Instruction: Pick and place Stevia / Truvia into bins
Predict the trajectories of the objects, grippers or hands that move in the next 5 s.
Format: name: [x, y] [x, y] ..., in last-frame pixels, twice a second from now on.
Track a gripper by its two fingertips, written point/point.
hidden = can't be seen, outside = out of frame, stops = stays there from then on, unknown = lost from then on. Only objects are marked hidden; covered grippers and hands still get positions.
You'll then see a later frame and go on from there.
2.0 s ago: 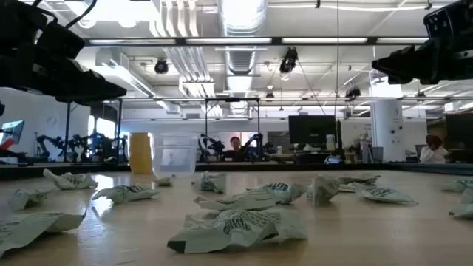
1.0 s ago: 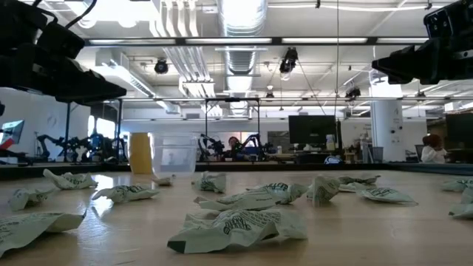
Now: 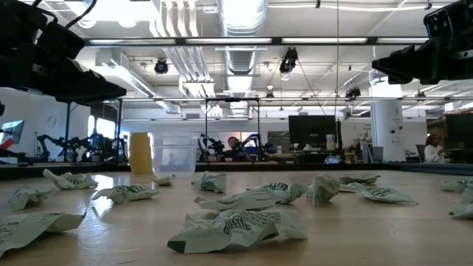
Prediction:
robot's left gripper: [123, 104]/[117, 102] [123, 104]/[117, 102] [123, 103]/[117, 102] [129, 74]/[125, 70] [130, 68]/[126, 64] [131, 75]/[127, 68] [124, 73]/[116, 66] [135, 96]/[127, 93] [90, 138]/[82, 139] [85, 157]/[76, 160] [73, 176]/[63, 181]
robot's right gripper: [376, 65]/[372, 66] [376, 65]/[372, 66] [376, 64]/[372, 63] [376, 50]/[372, 52] [377, 29]/[373, 34] [375, 73]/[371, 77] [383, 101]/[378, 104] [365, 108]/[360, 110] [351, 113]/[347, 114] [352, 117]/[348, 118] [353, 118]/[349, 119]

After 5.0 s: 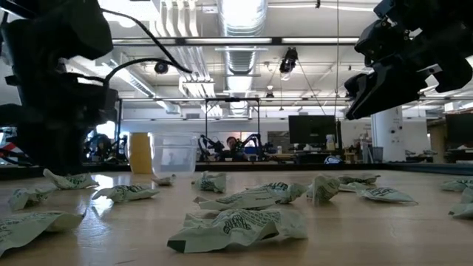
crumpled pale green sweetener packet: [79, 179] [85, 169] [117, 144] [161, 116] [168, 122] [182, 156] [186, 163] stops
crumpled pale green sweetener packet: [359, 180] [359, 180] [359, 180] [359, 180] [359, 180] [359, 180] [356, 180] [333, 155] [279, 93] [236, 84] [200, 108]
robot's left gripper: [73, 176]/[63, 181] [67, 178]/[66, 178] [119, 130]/[119, 130] [163, 109]/[163, 109] [164, 121]/[164, 122] [165, 110]/[165, 116] [155, 92]/[155, 95] [150, 75]/[149, 76] [147, 77]/[145, 78] [112, 109]/[106, 108] [103, 112]/[96, 111]
robot's right gripper: [353, 118]/[349, 119] [354, 119]/[349, 119] [353, 119]/[349, 120] [352, 118]/[347, 118] [351, 118]/[347, 119] [367, 151]/[363, 152] [355, 178]/[351, 178] [347, 176]/[347, 176] [273, 99]/[273, 99] [226, 67]/[226, 67] [184, 109]/[184, 109]

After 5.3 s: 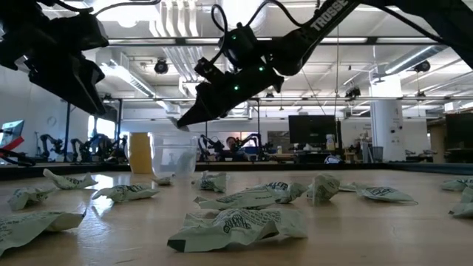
crumpled pale green sweetener packet: [178, 123] [169, 169] stops
crumpled pale green sweetener packet: [69, 181] [69, 181] [67, 182] [66, 183] [68, 183] [97, 154] [150, 99] [162, 137] [171, 168] stops
robot's left gripper: [103, 112]/[96, 111] [101, 126]/[92, 125] [76, 180]/[63, 181] [86, 159]/[72, 157] [76, 182]/[59, 181] [63, 179]/[61, 179] [145, 99]/[145, 100] [162, 112]/[162, 113] [168, 115]/[168, 121] [171, 102]/[170, 107] [149, 76]/[139, 75]
robot's right gripper: [178, 124]/[179, 124] [202, 105]/[202, 105] [252, 77]/[247, 79] [283, 93]/[279, 95] [299, 114]/[295, 116] [297, 111]/[293, 112] [300, 117]/[297, 119] [301, 118]/[298, 120] [346, 128]/[339, 131] [354, 145]/[347, 145] [344, 183]/[334, 181]

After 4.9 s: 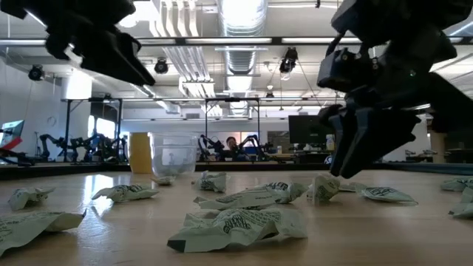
crumpled pale green sweetener packet: [349, 188] [346, 188] [322, 172] [231, 108] [190, 101] [178, 135] [176, 166] stops
crumpled pale green sweetener packet: [163, 181] [163, 181] [163, 181] [163, 181] [163, 181] [163, 181] [163, 181] [163, 181] [163, 181] [163, 181] [166, 164]
robot's left gripper: [153, 83]/[145, 83] [134, 65]/[118, 61] [126, 66]/[107, 61] [99, 92]/[77, 87] [94, 96]/[71, 91] [91, 102]/[68, 98] [120, 91]/[100, 94] [162, 138]/[147, 150] [165, 169]/[153, 176] [164, 175]/[153, 183] [162, 180]/[158, 183]
robot's right gripper: [343, 177]/[335, 176] [350, 193]/[338, 191] [328, 180]/[328, 180] [233, 100]/[233, 100] [185, 110]/[185, 110] [186, 119]/[187, 119] [203, 109]/[202, 109] [260, 101]/[253, 105] [297, 98]/[287, 103] [313, 92]/[303, 97] [314, 85]/[305, 90]

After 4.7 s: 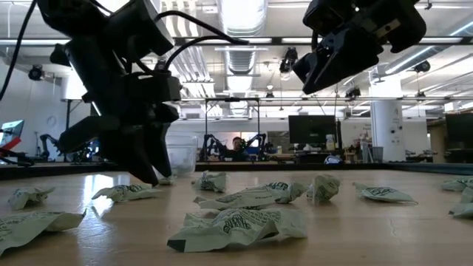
crumpled pale green sweetener packet: [163, 181] [168, 153] [174, 126] [177, 129] [177, 160] stops
crumpled pale green sweetener packet: [206, 181] [206, 181] [206, 181] [206, 181] [206, 181] [206, 181] [208, 172] [202, 143] [188, 103] [171, 144] [166, 160]
robot's left gripper: [166, 180]/[155, 189] [157, 182]/[157, 182] [173, 126]/[173, 126] [172, 118]/[172, 118] [173, 111]/[173, 117] [140, 94]/[132, 94] [134, 75]/[123, 74] [122, 88]/[113, 88] [121, 89]/[112, 90] [122, 89]/[112, 90] [121, 102]/[105, 99]
robot's right gripper: [316, 87]/[306, 92] [314, 85]/[304, 90] [308, 85]/[300, 89] [284, 85]/[277, 88] [231, 125]/[226, 126] [208, 173]/[203, 171] [215, 184]/[214, 183] [187, 123]/[187, 123] [185, 102]/[185, 102] [182, 100]/[184, 101] [215, 107]/[211, 110]

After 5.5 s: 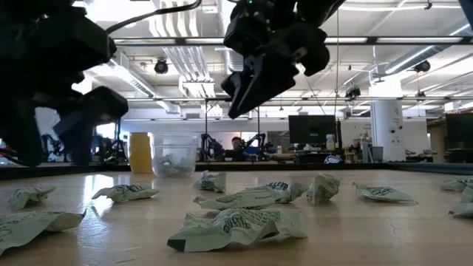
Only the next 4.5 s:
crumpled pale green sweetener packet: [30, 198] [30, 198] [47, 175] [136, 92] [150, 83] [163, 105] [175, 131] [179, 156] [181, 160] [181, 160]
robot's left gripper: [83, 165]/[44, 163] [59, 200]/[8, 204] [48, 181]/[46, 181] [139, 92]/[139, 92] [153, 82]/[153, 82] [171, 102]/[171, 102] [175, 127]/[175, 129] [177, 124]/[176, 128] [172, 113]/[171, 117] [170, 110]/[169, 112]
robot's right gripper: [242, 111]/[233, 115] [246, 115]/[238, 120] [249, 121]/[242, 126] [227, 148]/[226, 148] [216, 140]/[218, 142] [217, 134]/[217, 136] [214, 168]/[217, 165] [215, 170]/[219, 166] [220, 175]/[223, 172] [228, 184]/[229, 180]

